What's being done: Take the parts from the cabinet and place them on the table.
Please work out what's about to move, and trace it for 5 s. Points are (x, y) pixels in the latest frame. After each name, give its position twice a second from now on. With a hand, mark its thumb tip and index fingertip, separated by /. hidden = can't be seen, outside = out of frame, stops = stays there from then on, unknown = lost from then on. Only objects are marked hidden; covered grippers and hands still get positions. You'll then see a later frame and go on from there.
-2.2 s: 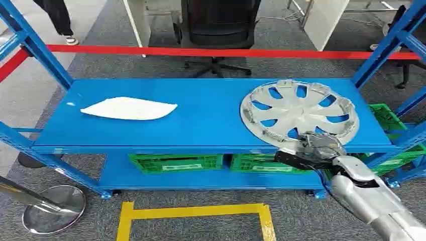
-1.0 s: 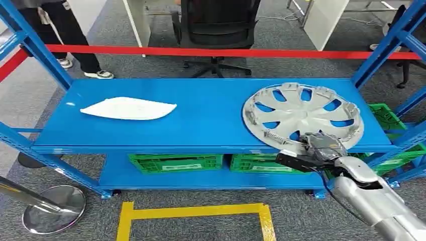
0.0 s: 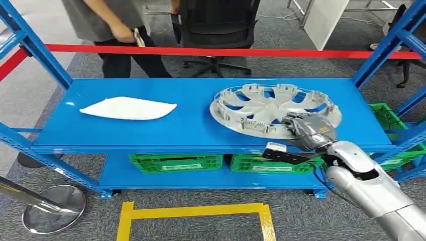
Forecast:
silver plastic hubcap: (276, 112) (271, 112) (271, 109) (271, 105) (272, 103) (272, 105) (275, 104) (273, 105) stops
right robot hand: (288, 127)/(282, 120) (284, 115)/(278, 109) (282, 108)/(277, 99) (281, 100)/(277, 90) (280, 92)/(276, 79) (279, 80)/(274, 67) (278, 69)/(272, 56) (278, 70)/(272, 58) (279, 71)/(273, 59) stops

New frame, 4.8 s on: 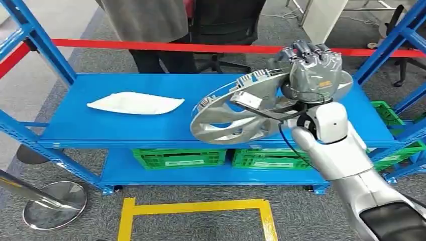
silver plastic hubcap: (272, 105) (269, 104) (272, 110) (267, 108) (262, 107) (261, 106) (264, 106) (265, 105) (273, 109) (262, 107) (254, 100)
right robot hand: (278, 73)/(272, 62) (280, 74)/(273, 63) (279, 78)/(273, 66) (278, 78)/(272, 66) (277, 79)/(271, 67) (277, 80)/(271, 68) (278, 81)/(272, 70) (278, 81)/(272, 71) (278, 82)/(272, 71) (278, 79)/(272, 68) (278, 69)/(272, 58)

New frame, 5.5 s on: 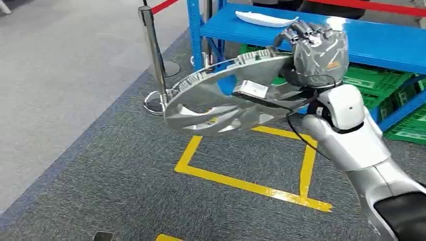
silver plastic hubcap: (247, 92) (230, 84) (213, 76) (198, 83) (156, 89) (167, 96) (143, 95) (162, 103) (134, 99) (133, 112) (117, 106)
right robot hand: (279, 59)/(273, 48) (255, 44)/(248, 32) (232, 29)/(223, 15) (191, 32)/(179, 18) (154, 45)/(141, 28) (136, 51)/(121, 33) (137, 56)/(124, 38) (134, 57)/(120, 40) (128, 60)/(114, 43) (99, 64)/(83, 47) (102, 66)/(87, 48)

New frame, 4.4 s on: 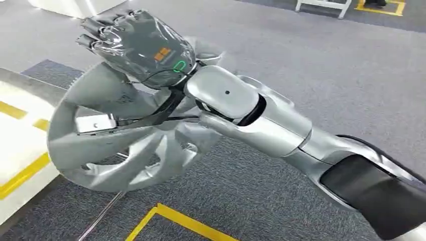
silver plastic hubcap: (138, 114) (110, 103) (146, 116) (146, 113) (145, 110) (130, 103) (159, 111) (141, 109) (160, 103) (184, 99) (168, 105)
right robot hand: (98, 64)/(83, 47) (102, 65)/(87, 47) (100, 67)/(85, 49) (103, 67)/(87, 50) (105, 67)/(90, 50) (112, 68)/(97, 51) (121, 70)/(106, 53) (129, 71)/(116, 54) (137, 71)/(124, 54) (146, 73)/(132, 57) (158, 82)/(144, 68)

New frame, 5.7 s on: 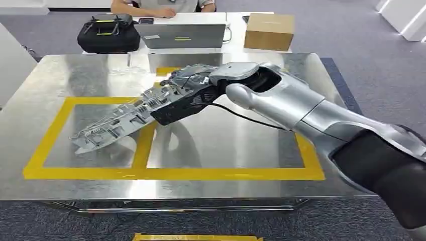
silver plastic hubcap: (145, 113) (155, 101) (161, 109) (161, 116) (159, 115) (154, 116) (162, 114) (164, 110) (166, 105) (165, 96) (162, 86)
right robot hand: (175, 94)/(161, 83) (190, 88)/(182, 70) (203, 80)/(200, 54) (204, 78)/(201, 50) (207, 88)/(201, 64) (216, 106)/(203, 87) (247, 114)/(231, 86) (261, 116)/(245, 84) (269, 116)/(256, 82) (274, 115)/(263, 79) (278, 113)/(268, 77)

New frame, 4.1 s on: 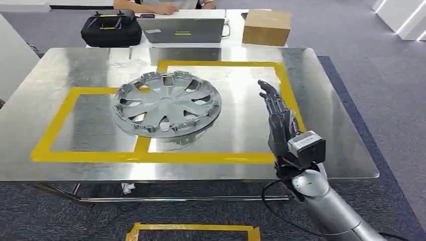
silver plastic hubcap: (166, 105) (164, 94) (162, 84) (166, 72) (178, 59) (189, 53) (191, 47) (187, 42) stops
right robot hand: (271, 116)/(258, 81) (275, 115)/(264, 79) (279, 113)/(269, 76) (284, 113)/(274, 76) (289, 115)/(278, 79) (296, 118)/(286, 83) (289, 117)/(282, 85) (273, 118)/(278, 87) (252, 121)/(270, 88) (250, 124)/(271, 89) (252, 126)/(275, 90)

